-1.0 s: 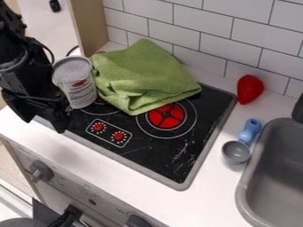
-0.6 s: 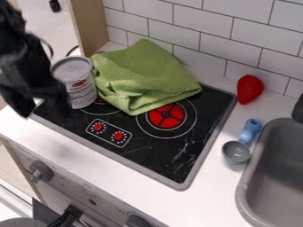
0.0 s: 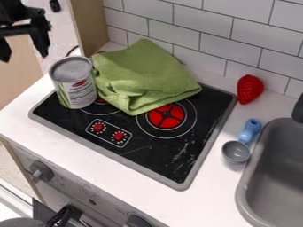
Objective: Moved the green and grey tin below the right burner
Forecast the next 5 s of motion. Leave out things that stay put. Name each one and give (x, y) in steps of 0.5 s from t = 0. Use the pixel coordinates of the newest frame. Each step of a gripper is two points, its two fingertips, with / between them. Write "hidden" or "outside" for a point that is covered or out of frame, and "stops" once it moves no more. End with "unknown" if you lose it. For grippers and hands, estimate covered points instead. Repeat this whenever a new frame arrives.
green and grey tin can: (74, 82) (74, 82) (74, 82) (74, 83) (74, 83) (91, 91) (102, 96) (121, 103) (143, 109) (145, 113) (148, 117)
green cloth: (142, 78) (142, 78) (142, 78) (142, 78) (142, 78) (146, 78) (149, 77) (154, 76) (162, 76) stops
black robot gripper: (6, 61)/(45, 57) (13, 53)/(49, 46) (29, 54)/(63, 45) (48, 70)/(81, 59) (45, 81)/(76, 65) (61, 98)/(90, 78) (70, 105)/(97, 84) (89, 113)/(114, 89) (109, 119)/(133, 94) (90, 109)/(119, 87) (71, 98)/(106, 79)

